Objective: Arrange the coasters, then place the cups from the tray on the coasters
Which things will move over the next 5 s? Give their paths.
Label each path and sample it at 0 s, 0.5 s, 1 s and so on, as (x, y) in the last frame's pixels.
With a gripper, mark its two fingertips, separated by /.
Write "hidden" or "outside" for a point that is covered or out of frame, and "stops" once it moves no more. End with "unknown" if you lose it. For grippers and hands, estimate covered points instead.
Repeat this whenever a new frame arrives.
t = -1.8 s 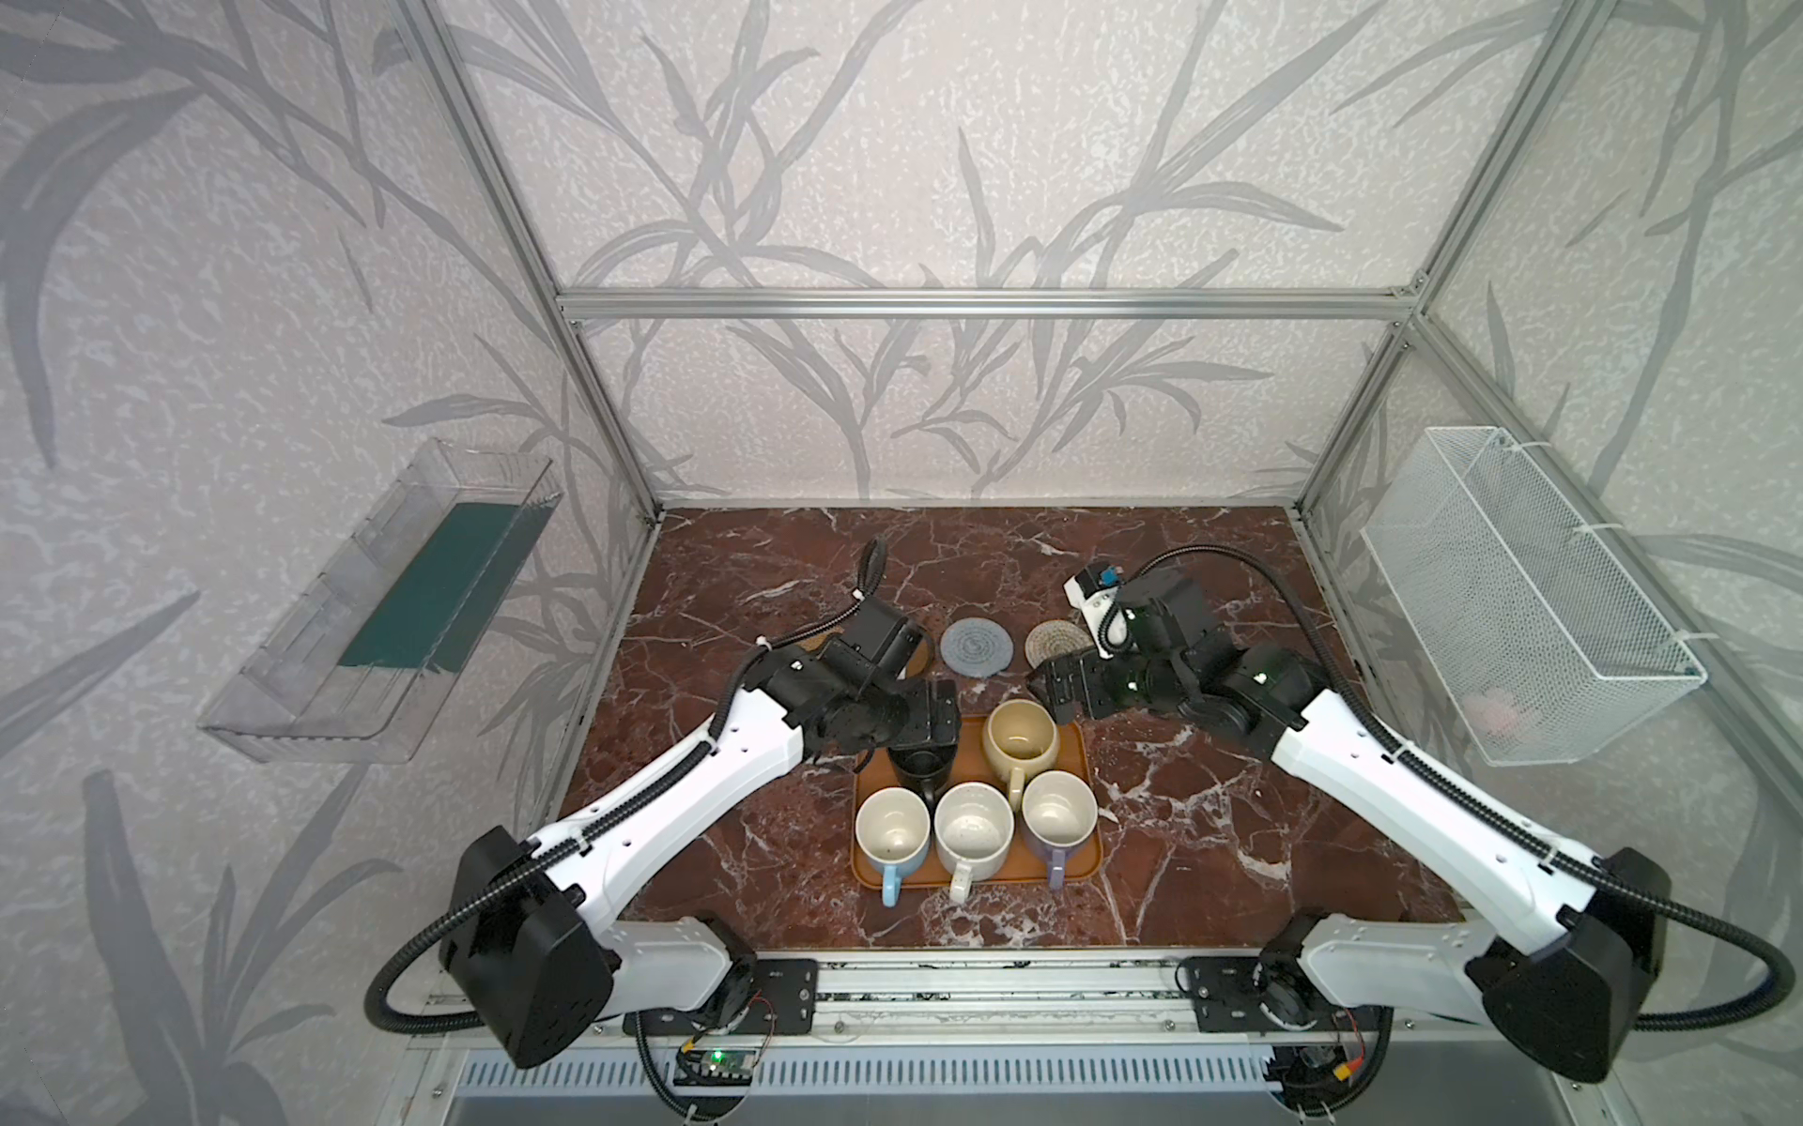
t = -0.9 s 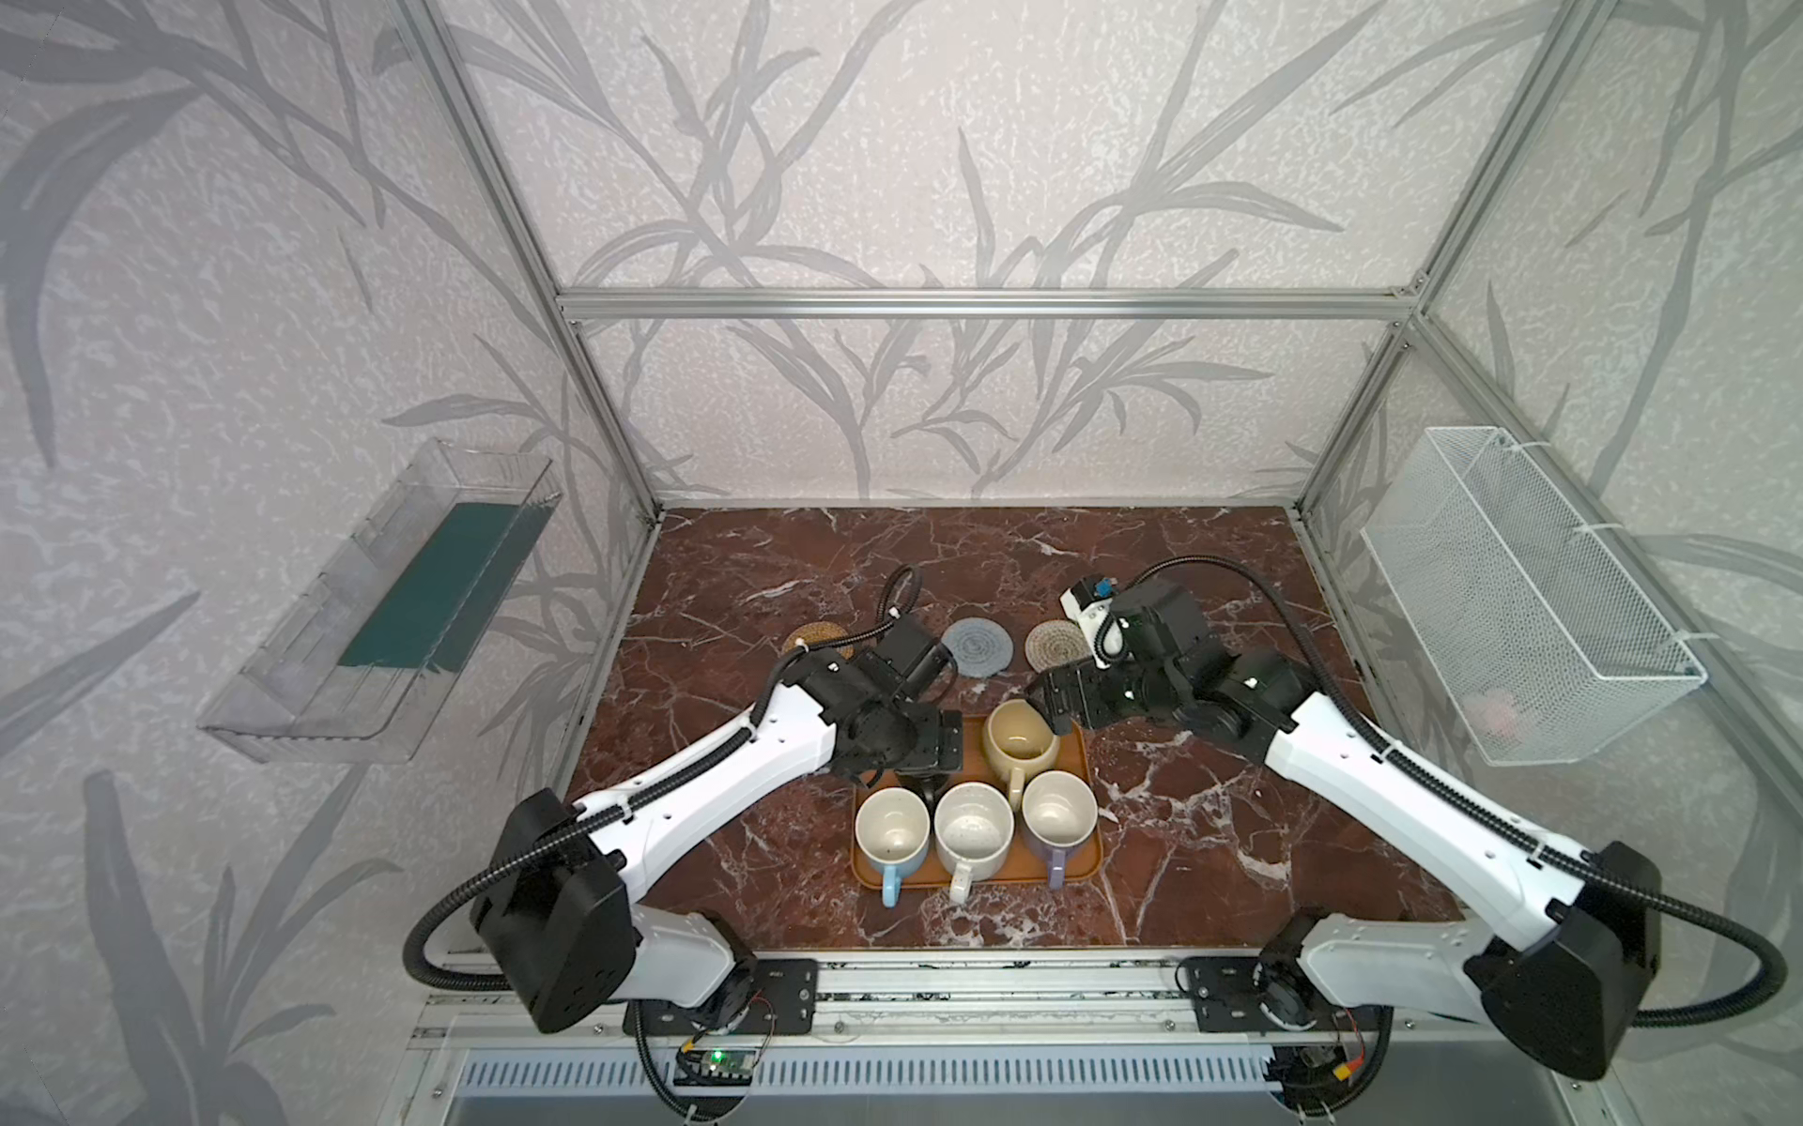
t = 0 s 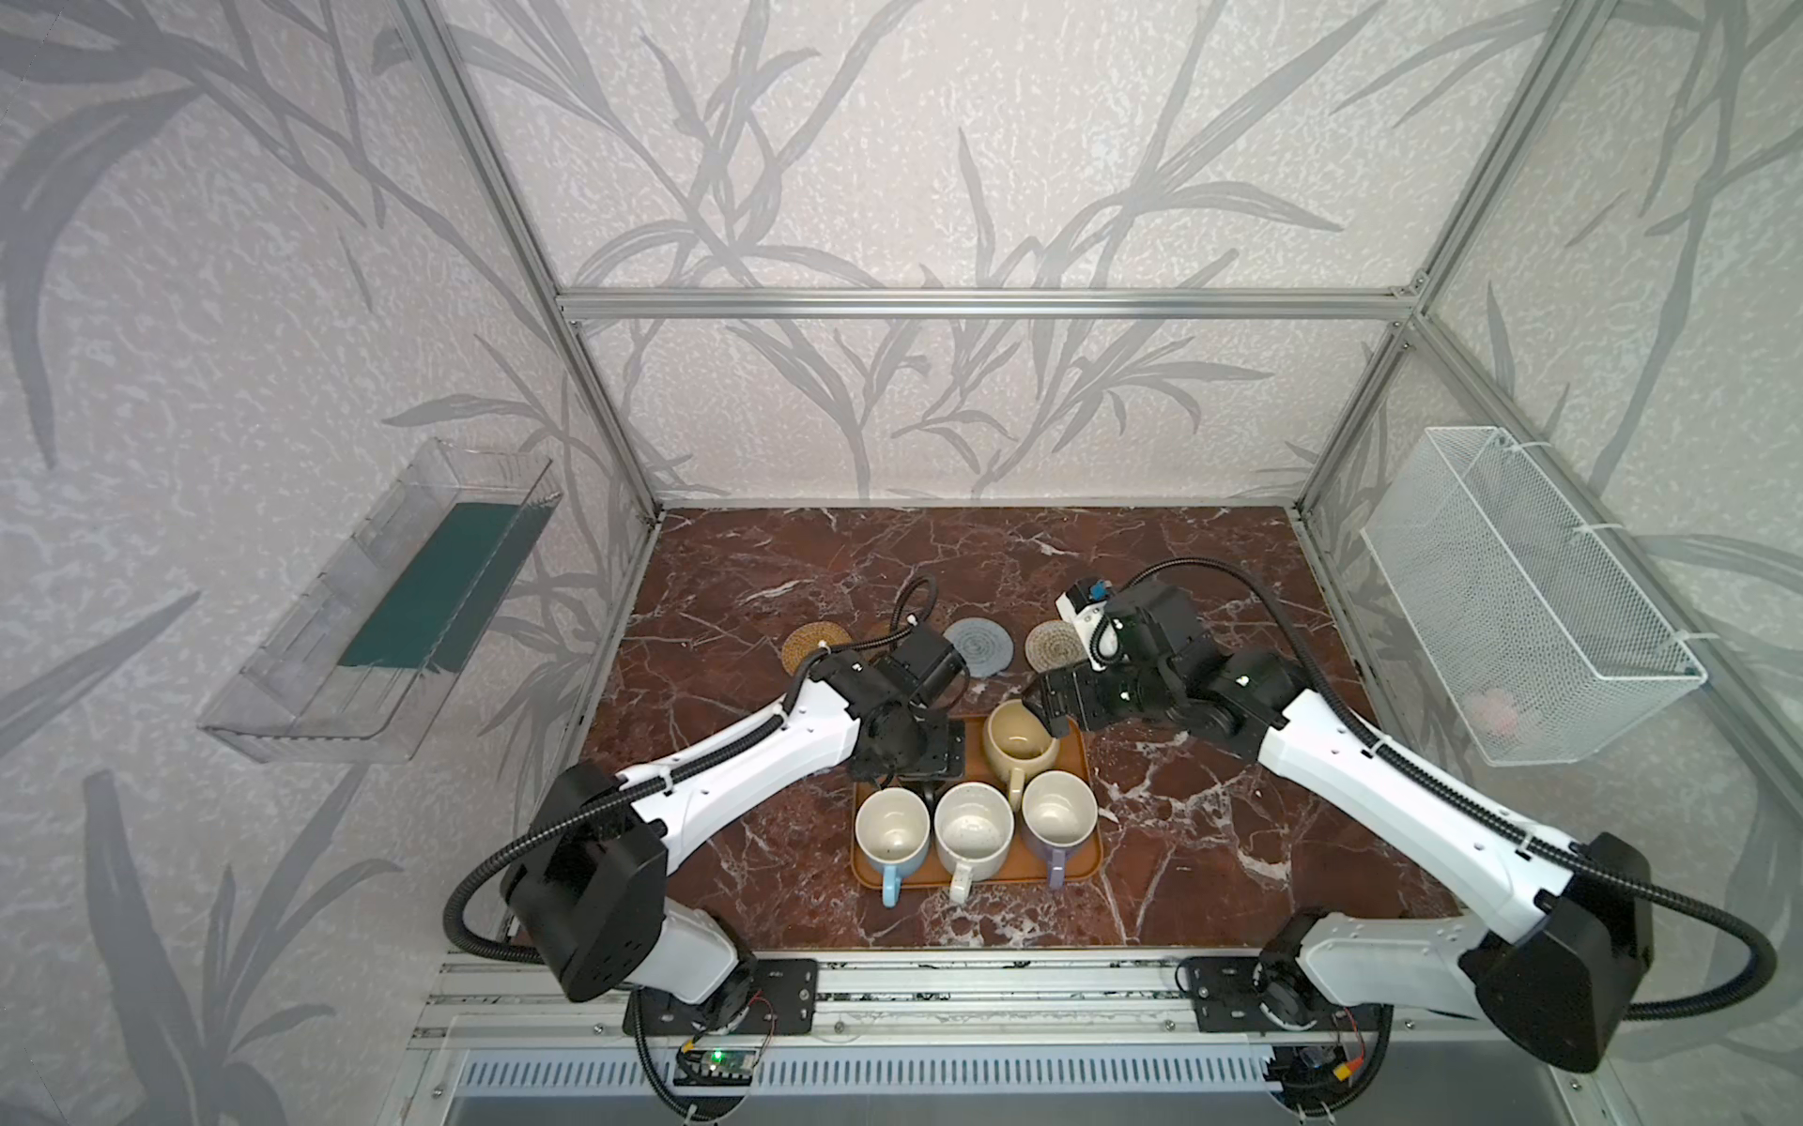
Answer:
robot's left gripper: (889, 767)/(954, 765) (897, 769)/(950, 768) (905, 772)/(943, 771) (911, 773)/(937, 773) (915, 772)/(938, 772) (912, 774)/(938, 775) (913, 776)/(936, 776) (917, 771)/(928, 772) (918, 752)/(929, 752) (909, 731)/(920, 731) (876, 692)/(887, 692)
robot's right gripper: (1022, 701)/(1084, 680) (1018, 706)/(1081, 685) (1013, 711)/(1074, 691) (995, 722)/(1053, 699) (989, 713)/(1046, 689) (992, 709)/(1049, 683) (993, 708)/(1051, 682) (993, 708)/(1051, 682) (990, 705)/(1045, 678) (977, 703)/(1028, 668) (952, 709)/(1002, 665)

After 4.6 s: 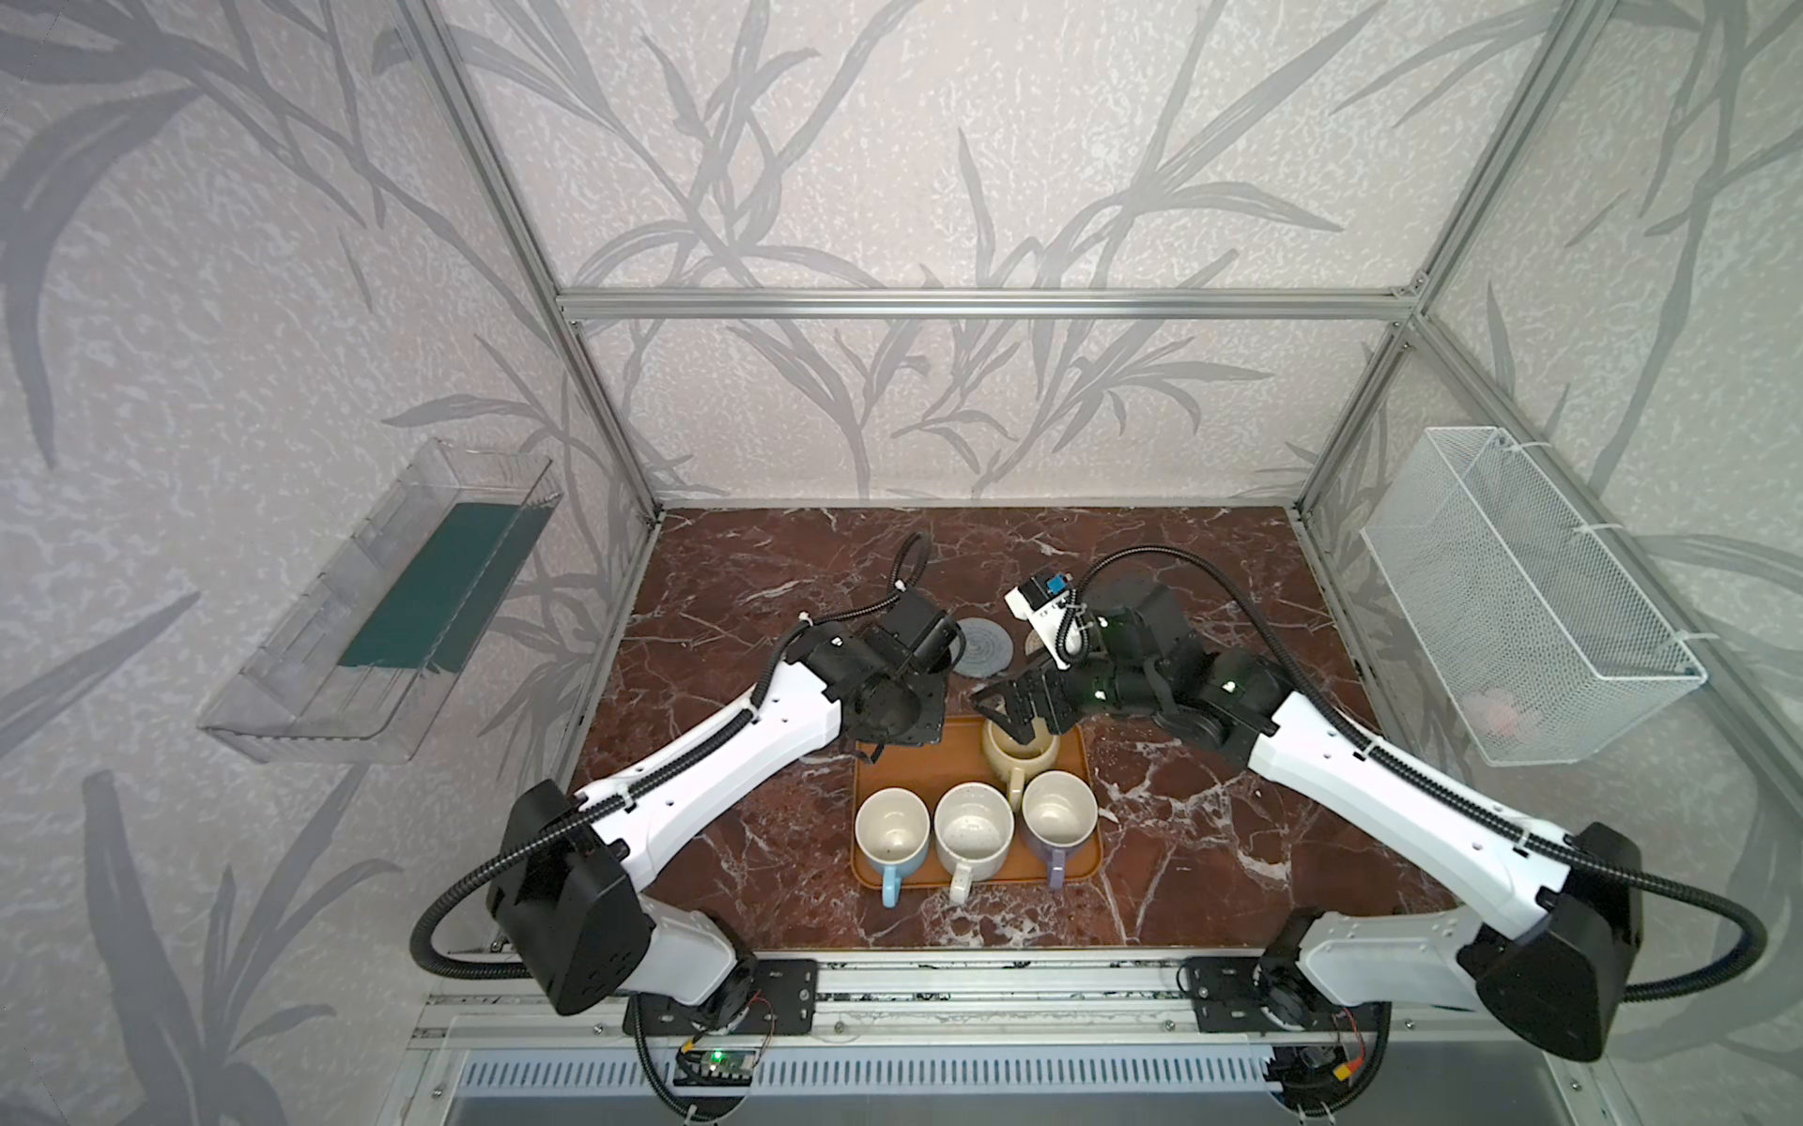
robot's left gripper: (907, 723)/(918, 723) (867, 689)/(878, 689) (841, 656)/(852, 656) (819, 642)/(830, 642) (810, 654)/(820, 654) (810, 655)/(819, 654) stops
robot's right gripper: (971, 704)/(1022, 668) (947, 705)/(998, 662) (916, 683)/(972, 648) (891, 678)/(950, 652) stops

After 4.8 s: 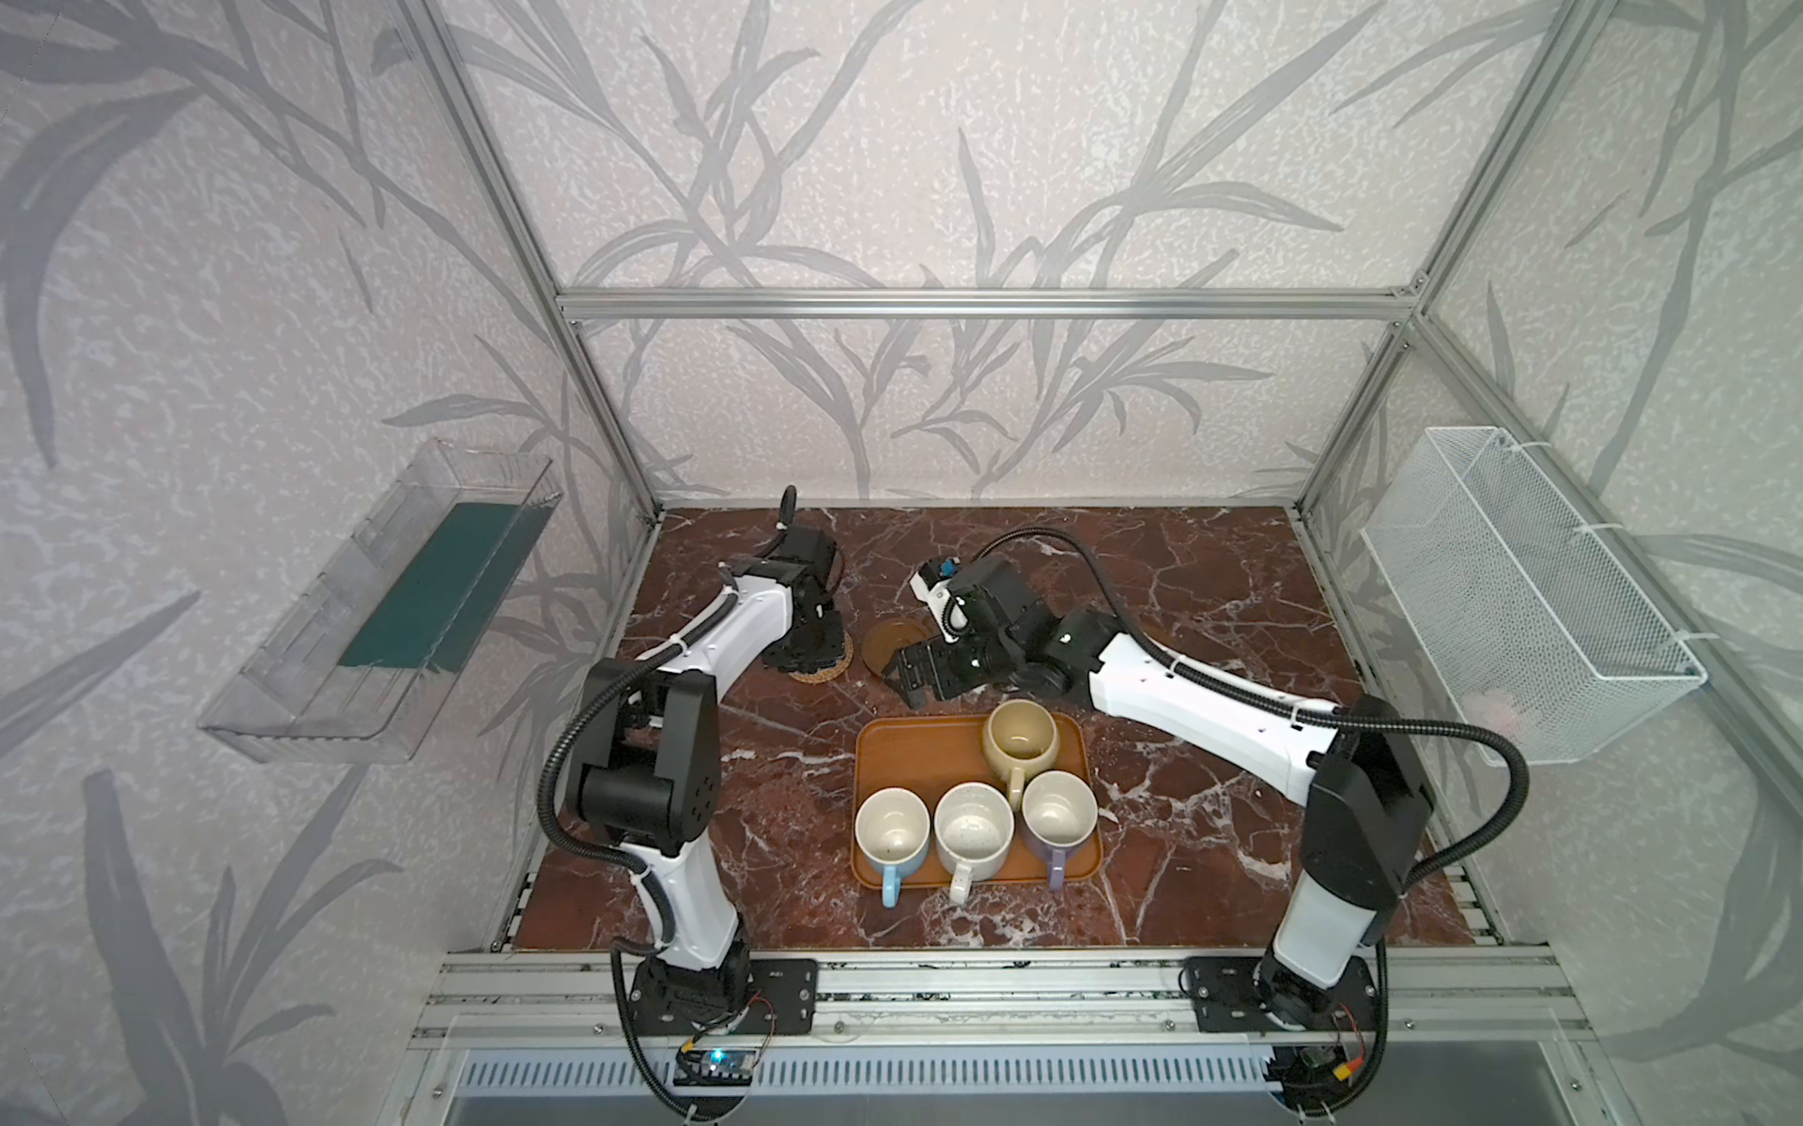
robot's left gripper: (802, 663)/(823, 660) (789, 664)/(834, 659) (775, 648)/(844, 636) (787, 641)/(856, 621) (827, 657)/(888, 636) (866, 680)/(926, 668) (883, 693)/(941, 681) (871, 700)/(932, 692) stops
robot's right gripper: (882, 679)/(942, 656) (882, 679)/(942, 656) (890, 680)/(951, 657) (926, 683)/(988, 656) (974, 692)/(1040, 665) (988, 741)/(1055, 723) (992, 764)/(1059, 748) (990, 766)/(1053, 751) (986, 766)/(1046, 752) stops

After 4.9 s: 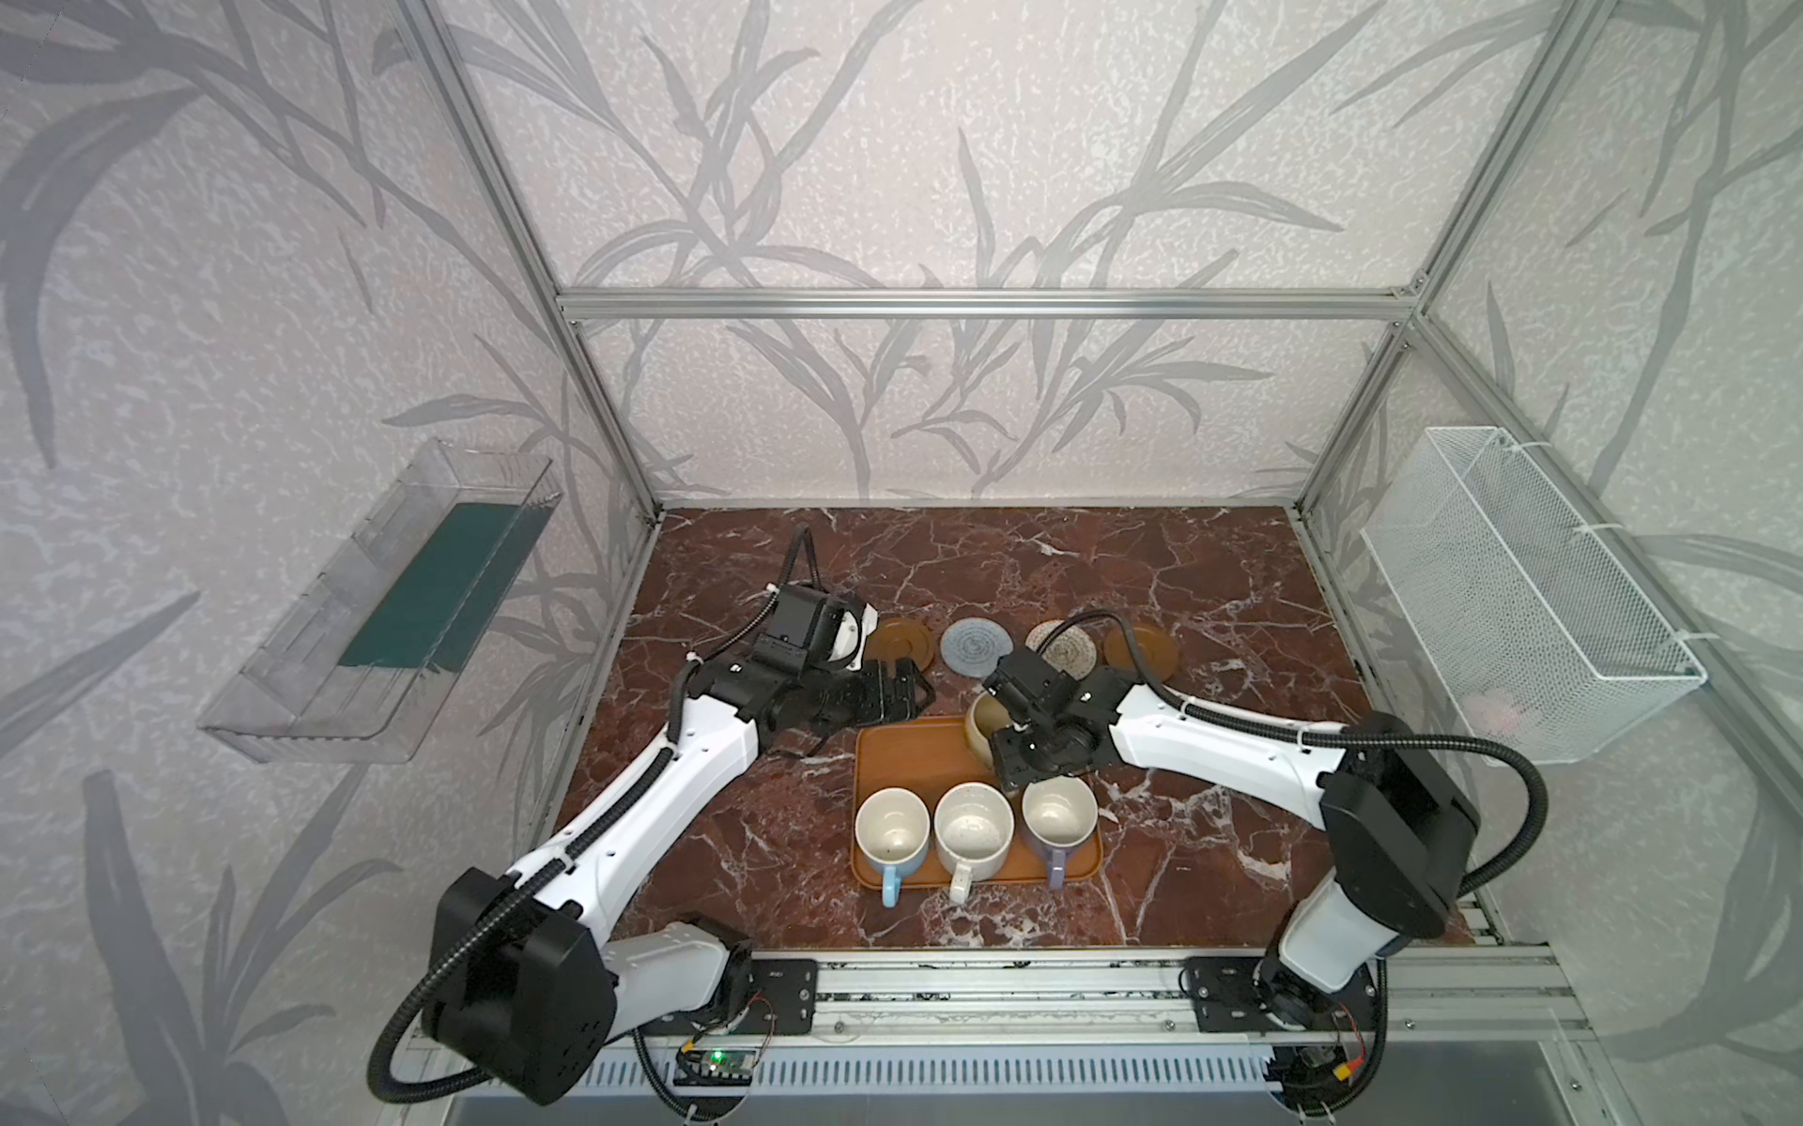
robot's right gripper: (996, 771)/(1037, 759) (1002, 771)/(1031, 762) (1005, 772)/(1021, 768) (1000, 769)/(1013, 765) (998, 766)/(1010, 762) (995, 755)/(1007, 751) (996, 742)/(1008, 738) (1005, 756)/(1017, 752) (983, 757)/(994, 751) (989, 777)/(1000, 772) (988, 778)/(1001, 772)

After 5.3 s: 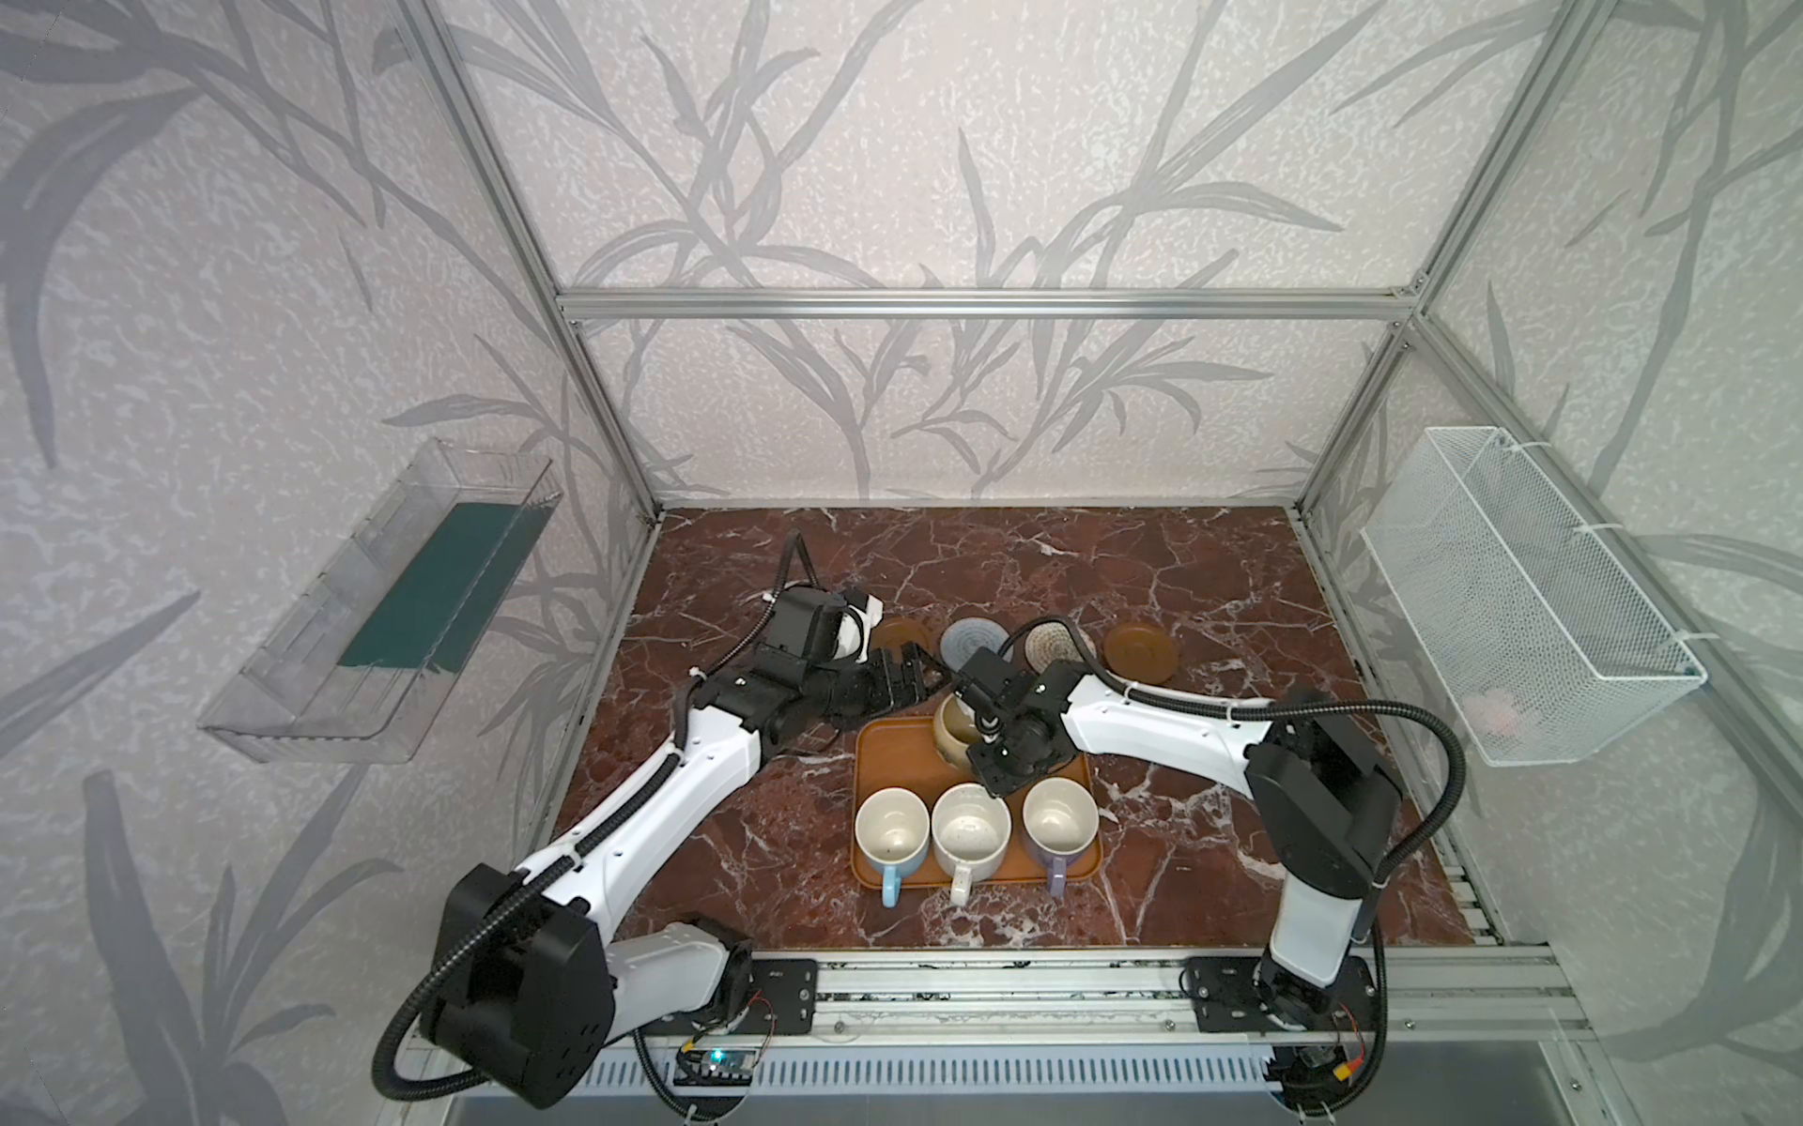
beige mug: (969, 729) (971, 725) (978, 700) (963, 657) (934, 623) (907, 606) hidden hidden (899, 632) stops
robot's left gripper: (899, 698)/(950, 677) (898, 698)/(950, 678) (894, 692)/(946, 672) (875, 670)/(922, 638) (832, 661)/(877, 621) (813, 656)/(858, 615) (802, 668)/(850, 627) (802, 682)/(851, 640) stops
robot's right gripper: (989, 781)/(1005, 774) (991, 781)/(1002, 775) (1001, 757)/(1013, 751) (977, 710)/(989, 706) (940, 674)/(952, 671) (905, 646)/(917, 645) (910, 663)/(922, 663) (905, 668)/(917, 668) stops

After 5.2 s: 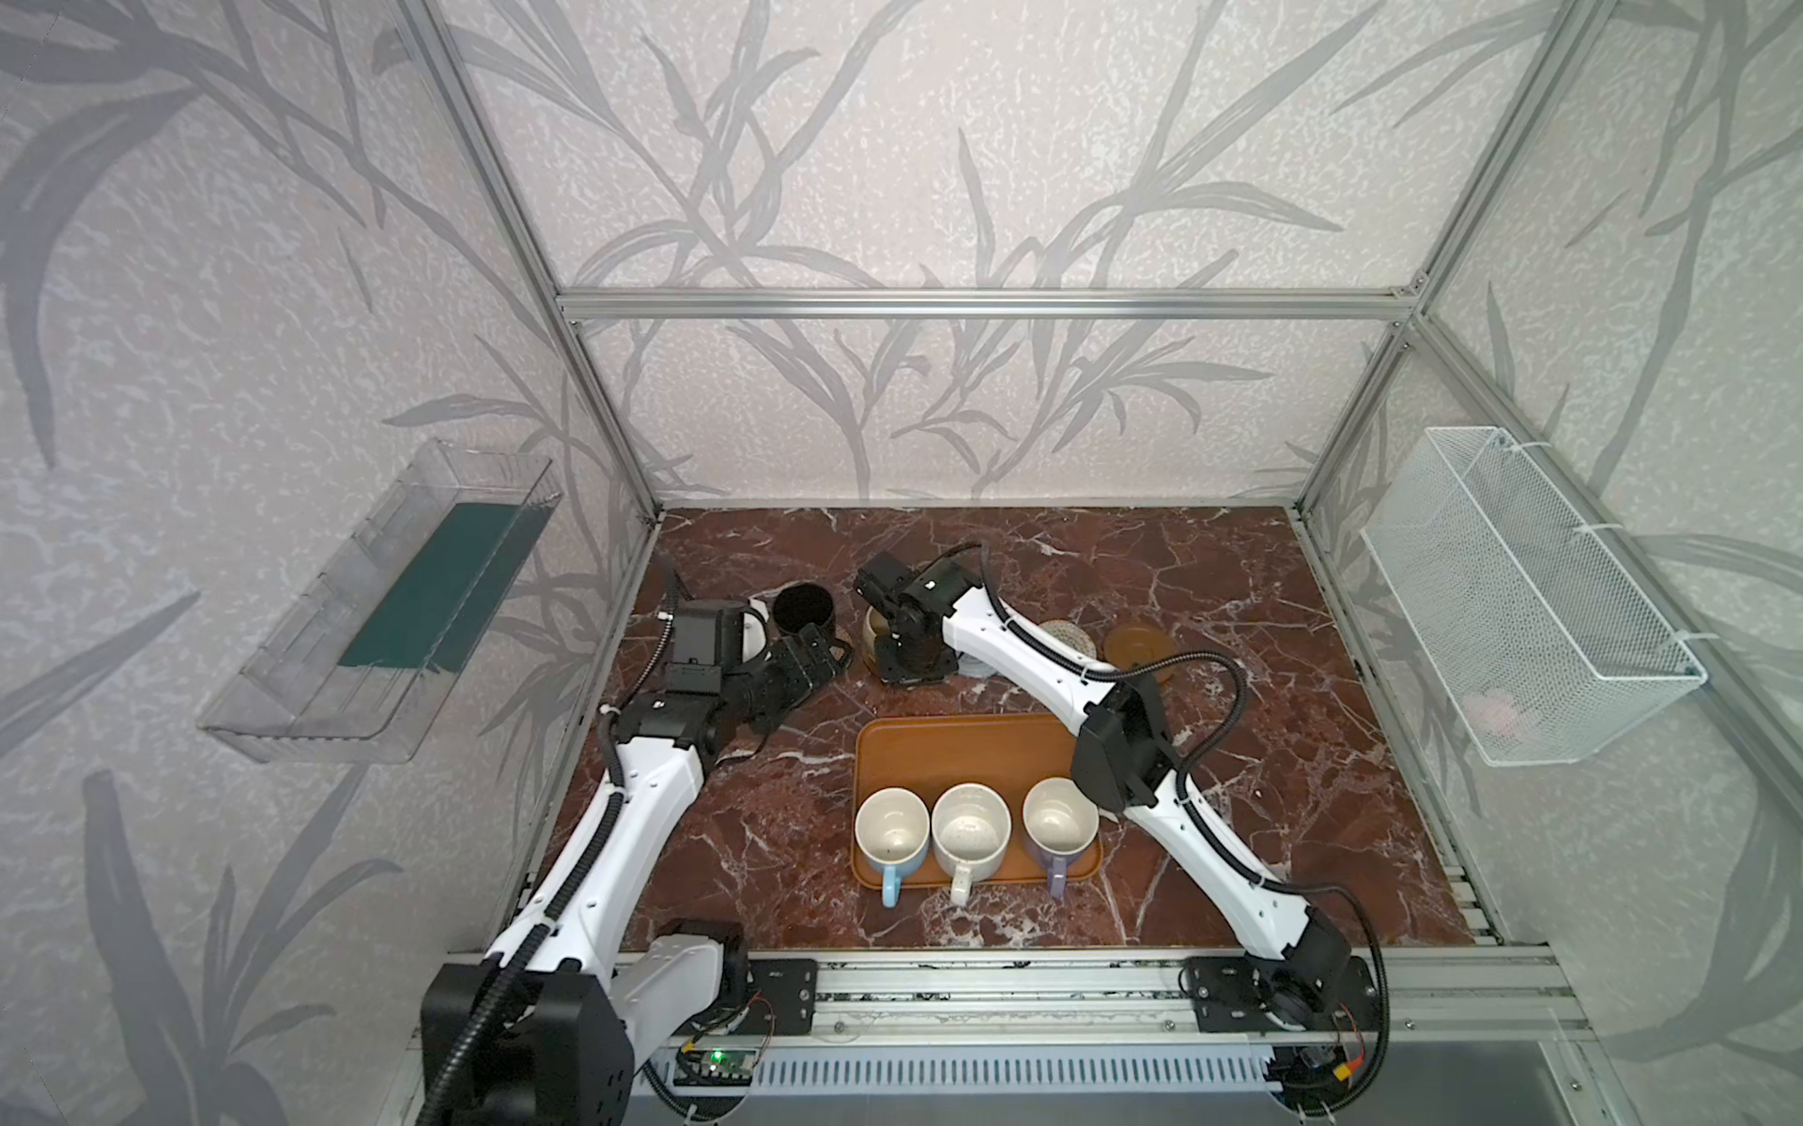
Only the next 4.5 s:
robot's left gripper: (803, 691)/(850, 649) (804, 692)/(850, 650) (806, 693)/(851, 651) (806, 693)/(851, 650) (805, 707)/(853, 665) (803, 718)/(854, 678) (814, 762)/(883, 738) (831, 808)/(907, 793) (843, 847)/(924, 839) (844, 864)/(915, 857)
robot's right gripper: (896, 686)/(912, 684) (893, 689)/(914, 687) (902, 686)/(916, 682) (894, 689)/(918, 682) (885, 687)/(922, 677) (877, 689)/(915, 680) (934, 679)/(1000, 657) (984, 687)/(1047, 653) (990, 719)/(1051, 686) (986, 727)/(1046, 695)

